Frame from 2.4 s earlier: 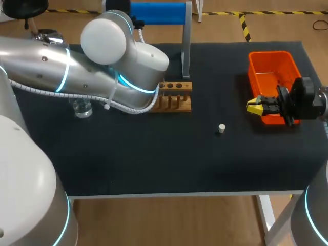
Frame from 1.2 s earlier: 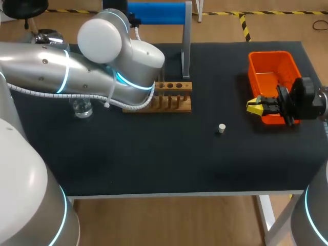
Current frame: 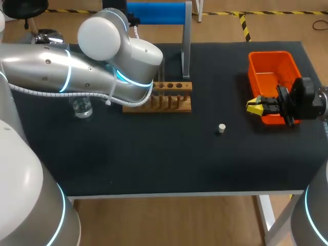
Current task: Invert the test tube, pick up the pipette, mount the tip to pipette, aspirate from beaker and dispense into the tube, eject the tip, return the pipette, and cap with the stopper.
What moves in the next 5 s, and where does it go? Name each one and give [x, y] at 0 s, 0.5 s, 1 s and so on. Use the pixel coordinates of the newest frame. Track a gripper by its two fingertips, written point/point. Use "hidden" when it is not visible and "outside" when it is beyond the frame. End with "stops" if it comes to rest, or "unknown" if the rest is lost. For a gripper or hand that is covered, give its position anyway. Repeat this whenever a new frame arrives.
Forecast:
white and blue pipette: hidden hidden hidden hidden hidden [113, 8] [110, 8] [114, 7] [127, 8] [140, 9] [155, 9]
robot's left gripper: [116, 14]/[128, 14] [115, 15]/[127, 15] [117, 15]/[124, 15] [115, 6]/[122, 6] outside outside outside outside outside outside outside

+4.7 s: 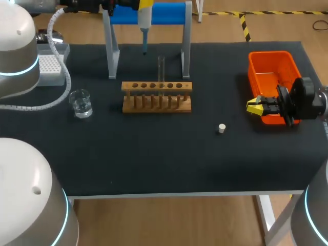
white and blue pipette: [145, 9] [162, 9] [169, 14] [172, 20] [176, 22] [179, 21] stops
translucent blue pipette tip: [256, 104] [256, 104] [256, 104] [256, 104] [256, 104] [256, 104] [256, 104] [256, 104] [253, 103] [240, 103] [221, 103]
robot's left gripper: outside outside outside/[177, 4] [180, 6]/[181, 12] [185, 7]/[185, 13] [187, 7]/[188, 13] stops
robot's right gripper: [246, 107]/[245, 106] [246, 107]/[245, 106] [246, 107]/[245, 106] [246, 107]/[245, 106] [246, 107]/[245, 106] [246, 107]/[245, 106] [246, 107]/[245, 106] [246, 107]/[245, 106] [245, 107]/[245, 106] [228, 106]/[227, 104] [211, 107]/[211, 106]

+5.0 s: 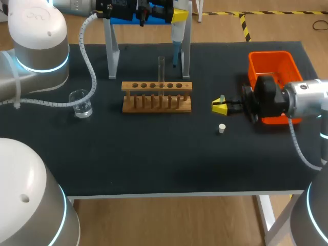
translucent blue pipette tip: [221, 103] [212, 104] [200, 105] [198, 105] [197, 105] [197, 105] [198, 104] [200, 101] [197, 97] [191, 88] [185, 84]
robot's right gripper: [211, 107]/[211, 106] [202, 109]/[202, 107] [191, 109]/[191, 108] [188, 110]/[188, 109] [188, 110]/[187, 109] [187, 110]/[187, 109] [187, 109]/[187, 108] [191, 107]/[191, 106] [187, 101]/[187, 100] [181, 91]/[181, 90] [175, 86]/[175, 85]

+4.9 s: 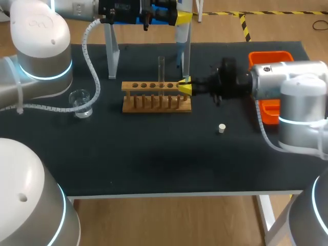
translucent blue pipette tip: [186, 84] [181, 83] [178, 82] [177, 81] [178, 80] [178, 78] [178, 77] [178, 76] stops
robot's right gripper: [177, 87]/[176, 86] [172, 86]/[171, 85] [168, 86]/[168, 85] [167, 85]/[167, 84] [168, 84]/[167, 83] [168, 82]/[167, 81] [168, 81]/[167, 79] [167, 79]/[167, 78] stops

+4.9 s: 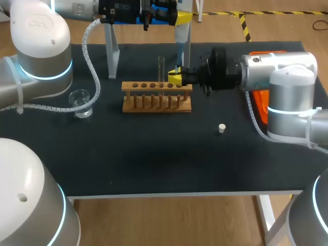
robot's right gripper: [166, 77]/[166, 76] [167, 77]/[167, 76] [166, 77]/[166, 75] [166, 77]/[166, 76] [166, 77]/[166, 75] [168, 77]/[168, 75] [169, 77]/[168, 76] [169, 77]/[169, 75] [169, 75]/[168, 74] [168, 74]/[167, 72] [169, 70]/[168, 68]

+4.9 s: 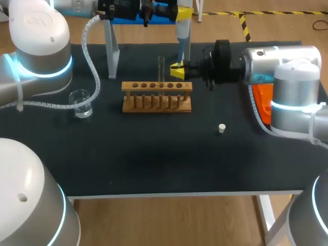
white and blue pipette: [183, 18] [182, 22] [182, 22] [182, 22] [182, 22] [174, 21] [142, 22] [105, 23] [85, 27] [67, 31] [63, 37]
translucent blue pipette tip: [178, 68] [178, 71] [178, 71] [178, 71] [177, 71] [170, 70] [142, 71] [110, 71] [94, 74] [80, 78] [77, 83]
robot's left gripper: [192, 5]/[193, 11] [191, 8]/[192, 14] [191, 8]/[192, 14] [191, 8]/[192, 14] [191, 8]/[192, 14] [184, 6]/[185, 12] [148, 8]/[150, 14] [106, 9]/[109, 14] [78, 14]/[81, 19] [68, 20]/[72, 24] [64, 25]/[67, 30]
robot's right gripper: [168, 71]/[168, 69] [171, 75]/[170, 66] [194, 102]/[191, 81] [222, 119]/[218, 96] [225, 120]/[221, 97] stops

